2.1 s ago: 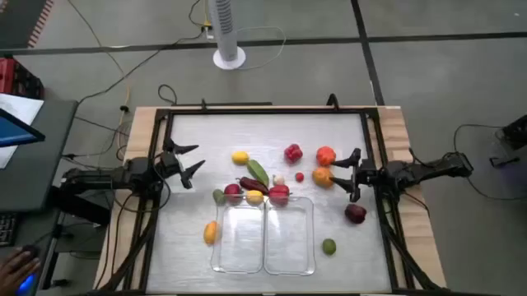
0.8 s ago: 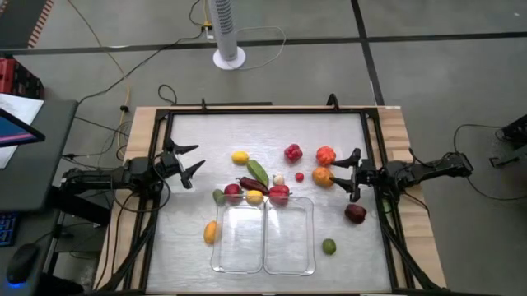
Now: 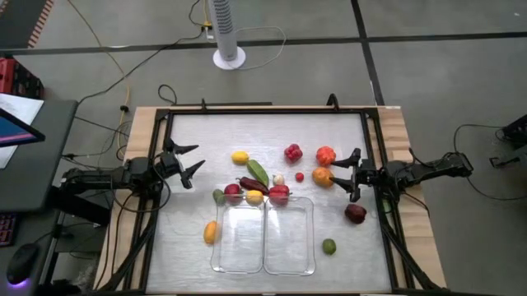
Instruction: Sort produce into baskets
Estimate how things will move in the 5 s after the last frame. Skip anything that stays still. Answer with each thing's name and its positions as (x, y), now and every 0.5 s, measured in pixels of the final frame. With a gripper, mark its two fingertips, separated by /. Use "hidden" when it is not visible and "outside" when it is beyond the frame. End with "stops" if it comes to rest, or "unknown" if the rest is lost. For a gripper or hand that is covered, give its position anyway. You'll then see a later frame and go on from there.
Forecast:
robot's left gripper: (199, 147)/(205, 160) (199, 147)/(205, 160) (199, 147)/(205, 160) (199, 147)/(205, 160) (199, 147)/(202, 156) (197, 145)/(201, 154) (193, 141)/(198, 146) (192, 138)/(196, 145) (198, 140)/(201, 150) (223, 139)/(229, 151) (240, 146)/(242, 158)
robot's right gripper: (329, 178)/(330, 163) (329, 178)/(330, 163) (329, 178)/(330, 163) (329, 178)/(330, 163) (329, 178)/(330, 163) (329, 178)/(330, 163) (329, 178)/(330, 163) (330, 176)/(331, 162) (333, 164)/(334, 152) (325, 161)/(328, 150) (316, 169)/(317, 157)

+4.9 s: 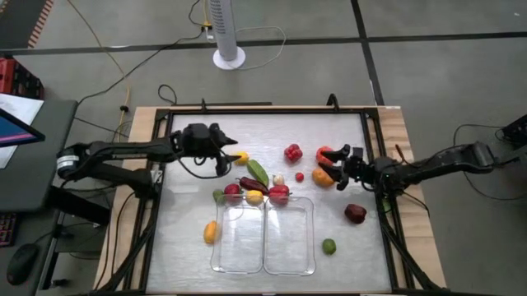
yellow lemon: (240, 157) (240, 157) (239, 159) (237, 159) (237, 157) (244, 183) (238, 209) (229, 222) stops
robot's left gripper: (238, 144)/(241, 156) (244, 146)/(247, 159) (240, 151)/(242, 165) (233, 151)/(236, 166) (235, 153)/(236, 160) (244, 179)/(241, 188) (237, 197)/(234, 214) (215, 201)/(215, 219) (202, 220)/(208, 235) (207, 220)/(212, 234) (207, 220)/(213, 233)
robot's right gripper: (318, 164)/(320, 153) (300, 176)/(304, 161) (298, 178)/(302, 164) (299, 181)/(302, 167) (299, 181)/(302, 167) (299, 181)/(302, 167) (299, 181)/(302, 168) (299, 183)/(303, 169) (298, 173)/(303, 159) stops

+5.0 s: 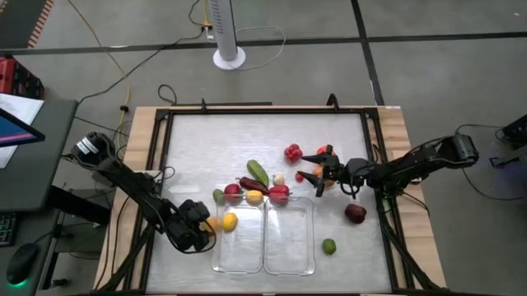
yellow-orange mango: (208, 225) (204, 219) (205, 215) (227, 219) (249, 223) (246, 224) stops
robot's left gripper: (207, 220)/(213, 233) (207, 221)/(211, 230) (204, 207)/(209, 218) (224, 209)/(228, 222) (215, 190)/(220, 206) (203, 189)/(207, 205) (214, 185)/(213, 201) (221, 189)/(218, 204) (221, 193)/(218, 203) (214, 190)/(213, 199) (221, 180)/(221, 190)

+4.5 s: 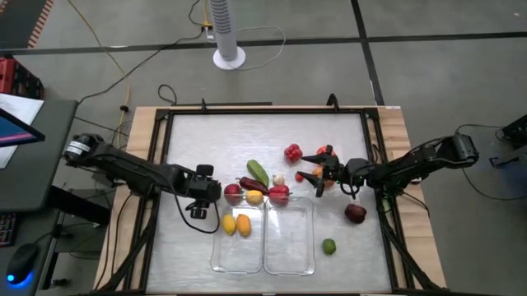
green cucumber: (258, 173) (258, 173) (258, 173) (258, 173) (258, 173) (258, 173) (261, 172) (266, 169) (274, 184) (283, 214) (285, 222)
robot's left gripper: (214, 190)/(213, 199) (221, 180)/(221, 190) (235, 199)/(235, 209) (234, 189)/(235, 204) (242, 167)/(244, 179) (252, 162)/(250, 175) (253, 164)/(250, 175) (252, 161)/(251, 168) (265, 185)/(262, 194) (274, 198)/(269, 214) (258, 188)/(256, 203)
robot's right gripper: (297, 171)/(301, 157) (297, 171)/(301, 157) (297, 171)/(301, 157) (297, 171)/(301, 157) (297, 171)/(301, 157) (297, 172)/(301, 158) (297, 172)/(301, 158) (297, 172)/(301, 158) (297, 169)/(302, 155) (297, 168)/(302, 155) (287, 158)/(296, 139)

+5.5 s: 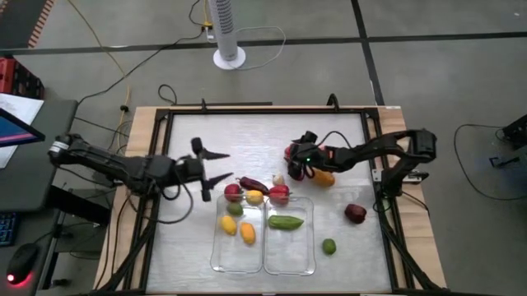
red bell pepper: (293, 154) (296, 150) (280, 189) (276, 207) (280, 215) (294, 218) stops
orange-brown potato: (323, 177) (323, 177) (323, 177) (323, 177) (323, 177) (323, 177) hidden hidden hidden (292, 212) (285, 239)
robot's left gripper: (230, 157)/(233, 172) (211, 148)/(214, 165) (206, 145)/(210, 162) (212, 156)/(213, 173) (210, 146)/(213, 162) stops
robot's right gripper: (284, 158)/(293, 141) (286, 150)/(294, 139) (271, 195)/(275, 177) (257, 229)/(256, 211) (271, 225)/(272, 207) (283, 212)/(289, 191) (313, 178)/(324, 162) (321, 185)/(331, 170) (321, 181)/(329, 169) (290, 219)/(294, 199) (297, 194)/(305, 175)

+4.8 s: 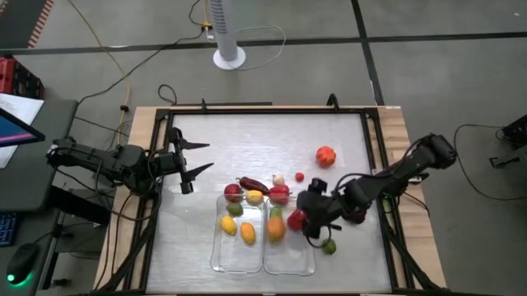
orange-brown potato: (276, 229) (298, 256) (292, 247) (291, 246) (287, 258) stops
small red tomato: (299, 177) hidden (299, 177) (299, 177) hidden (301, 175) (303, 178) (306, 181) (309, 182) stops
robot's right gripper: (294, 218)/(300, 196) (299, 183)/(306, 167) (294, 185)/(299, 171) (292, 184)/(297, 170) (295, 184)/(300, 169) (297, 176)/(301, 162) (299, 184)/(302, 170) (304, 188)/(307, 173) (304, 187)/(309, 173) (304, 187)/(308, 174) (309, 181)/(311, 175)

